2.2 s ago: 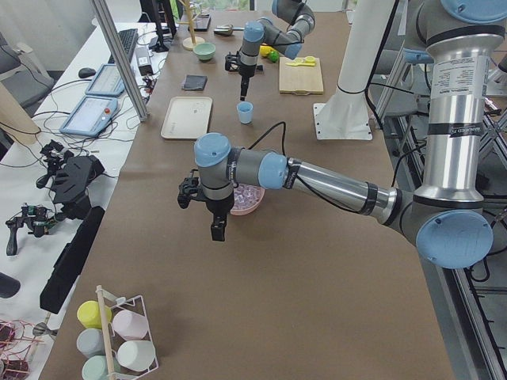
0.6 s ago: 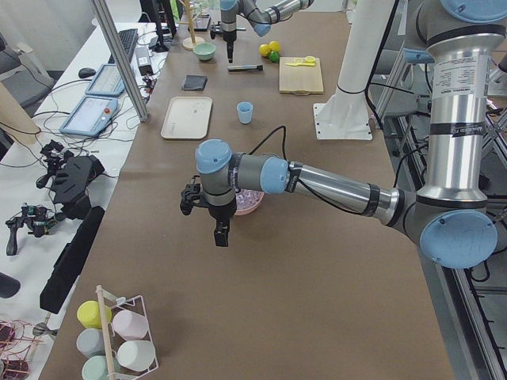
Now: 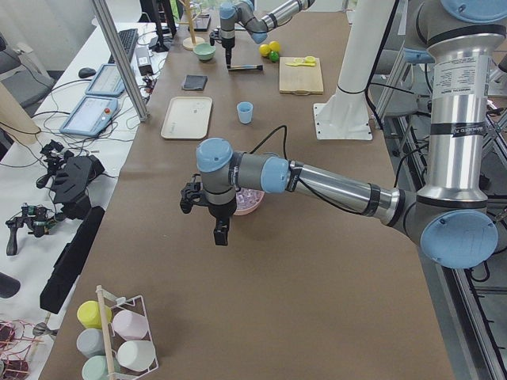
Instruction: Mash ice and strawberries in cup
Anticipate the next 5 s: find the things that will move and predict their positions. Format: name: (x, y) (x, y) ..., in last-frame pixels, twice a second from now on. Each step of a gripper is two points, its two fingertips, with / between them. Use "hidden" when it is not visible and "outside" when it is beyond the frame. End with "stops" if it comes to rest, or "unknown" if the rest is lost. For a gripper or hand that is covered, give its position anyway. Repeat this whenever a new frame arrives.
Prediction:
metal muddler with black tip: (246, 68) (246, 68) (246, 68) (246, 68) (246, 68) (246, 68) (244, 68) (241, 70) (238, 71) (235, 74) (236, 79)
robot's right gripper: (231, 70)/(231, 61) (233, 71)/(234, 63) (235, 73)/(236, 64) (237, 75)/(238, 68) (238, 75)/(239, 68) (239, 75)/(239, 70) (238, 73)/(238, 70) (230, 68)/(230, 66) (227, 68)/(226, 66) (229, 79)/(227, 76) (231, 83)/(227, 81)

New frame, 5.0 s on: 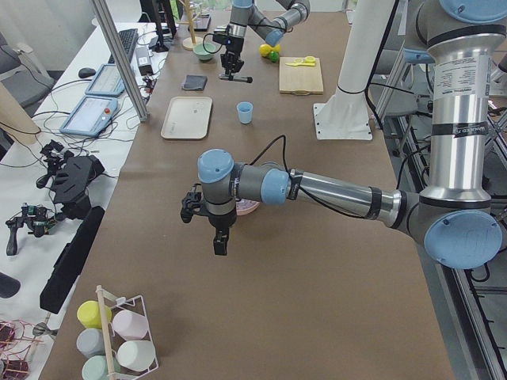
metal muddler with black tip: (236, 78) (237, 84) (239, 90) (242, 97) (243, 99) (241, 96) (239, 94) (237, 92) (234, 94) (236, 96) (240, 98)
robot's right gripper: (231, 83)/(227, 81) (233, 87)/(228, 86) (232, 92)/(227, 90) (238, 98)/(233, 97) (241, 100)/(237, 99) (239, 98)/(234, 97) (234, 90)/(229, 89) (232, 94)/(228, 93) (229, 94)/(224, 93) (233, 94)/(228, 93) (238, 99)/(233, 98)

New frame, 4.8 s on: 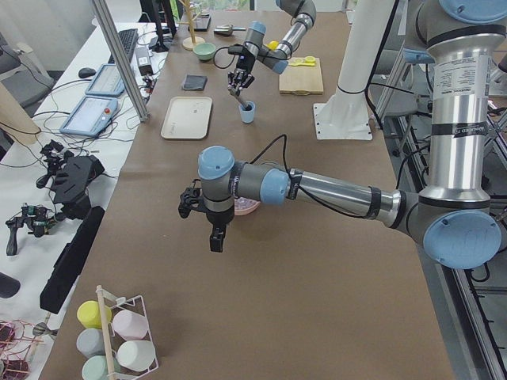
metal muddler with black tip: (240, 98) (239, 96) (240, 90) (242, 80) (245, 70) (249, 60) (250, 58) (250, 59) stops
robot's left gripper: (219, 250)/(226, 226) (219, 251)/(226, 226) (220, 251)/(226, 227) (221, 256)/(227, 231) (222, 258)/(227, 233) stops
robot's right gripper: (237, 97)/(232, 96) (237, 97)/(232, 96) (235, 85)/(230, 84) (235, 80)/(232, 79) (235, 66)/(235, 65) (242, 63)/(243, 61) (242, 65)/(242, 63) (241, 66)/(241, 64) stops

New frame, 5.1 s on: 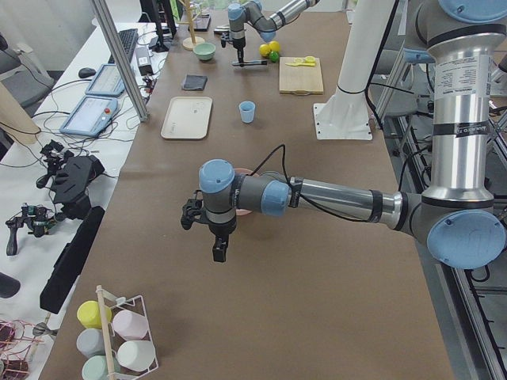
robot's left gripper: (222, 260)/(228, 235) (222, 260)/(228, 235) (223, 260)/(229, 235) (226, 260)/(231, 235) (232, 273)/(233, 244) (240, 286)/(238, 256) (243, 288)/(240, 258) stops
robot's right gripper: (244, 69)/(244, 66) (243, 70)/(243, 63) (241, 69)/(241, 60) (232, 59)/(232, 50) (229, 36)/(228, 28) (237, 16)/(237, 8) (247, 10)/(248, 2) stops

